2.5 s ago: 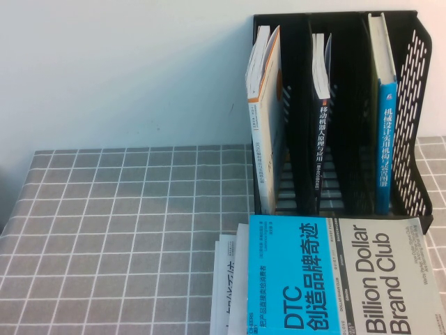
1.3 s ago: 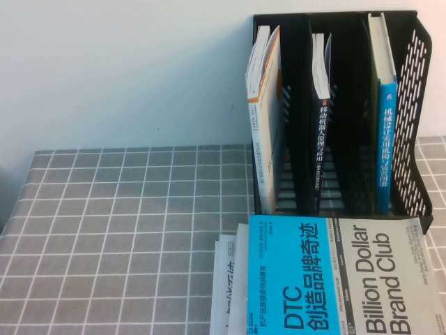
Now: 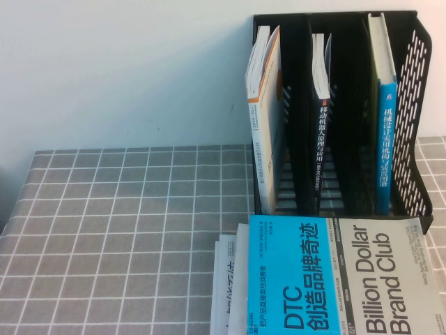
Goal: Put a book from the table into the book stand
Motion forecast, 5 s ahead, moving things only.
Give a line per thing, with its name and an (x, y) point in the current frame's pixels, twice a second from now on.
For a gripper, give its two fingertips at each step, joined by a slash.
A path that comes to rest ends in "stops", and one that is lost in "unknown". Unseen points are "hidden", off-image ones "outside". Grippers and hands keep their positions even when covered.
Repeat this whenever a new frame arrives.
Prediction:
blue and grey DTC book: (341, 278) (341, 278) (341, 278) (323, 276) (319, 274) (314, 275) (293, 275) (269, 275) (268, 275) (263, 262) (259, 248)
robot's left gripper: outside (85, 284)/(85, 284) (126, 278)/(126, 278) (127, 255)/(127, 255) (179, 241)/(187, 227) (181, 265)/(194, 241) (173, 268)/(189, 243) (172, 277)/(185, 249) (199, 300)/(211, 272) (206, 285)/(210, 274) (205, 270)/(208, 262)
robot's right gripper: outside outside outside (419, 268)/(419, 268) (414, 262)/(414, 262) (420, 269)/(420, 269) (386, 280)/(386, 280) (363, 282)/(363, 282) (361, 281)/(361, 281) (360, 281)/(360, 281) (367, 276)/(367, 276)

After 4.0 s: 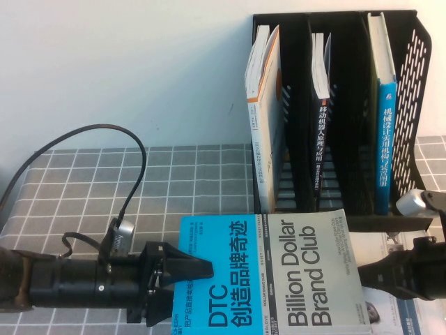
blue and grey DTC book: (268, 275) (263, 262) (259, 248) (255, 235) (239, 163) (229, 103) (242, 97) (242, 105) (259, 114) (264, 130) (268, 147)
robot's left gripper: (199, 300)/(211, 272) (206, 285)/(210, 274) (205, 270)/(208, 262) (198, 217)/(203, 209) (184, 129)/(192, 123) (168, 58)/(178, 50) (209, 66)/(223, 63) (206, 60)/(221, 56) (238, 78)/(252, 76) (239, 83)/(271, 79) (220, 46)/(224, 46)
robot's right gripper: (361, 281)/(361, 281) (360, 281)/(360, 281) (367, 276)/(367, 276) (404, 217)/(404, 217) (402, 221)/(402, 221) (401, 223)/(401, 223) (399, 225)/(399, 225) (397, 227)/(397, 227) (395, 230)/(395, 230) (382, 246)/(382, 246) (287, 267)/(287, 267)

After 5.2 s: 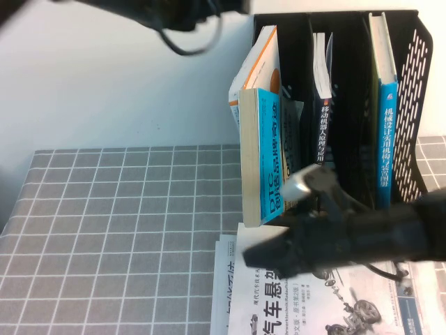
blue and grey DTC book: (270, 154) (274, 141) (278, 129) (280, 124) stops
robot's left gripper: (194, 12)/(195, 12) outside (88, 15)/(89, 15) (72, 194)/(72, 194) (67, 229)/(67, 229) (67, 229)/(67, 230) (67, 230)/(67, 230) (55, 295)/(55, 295) outside outside outside
robot's right gripper: (251, 254)/(251, 254) (234, 158)/(234, 158) (222, 135)/(222, 135) (321, 239)/(321, 239) outside outside outside outside stops

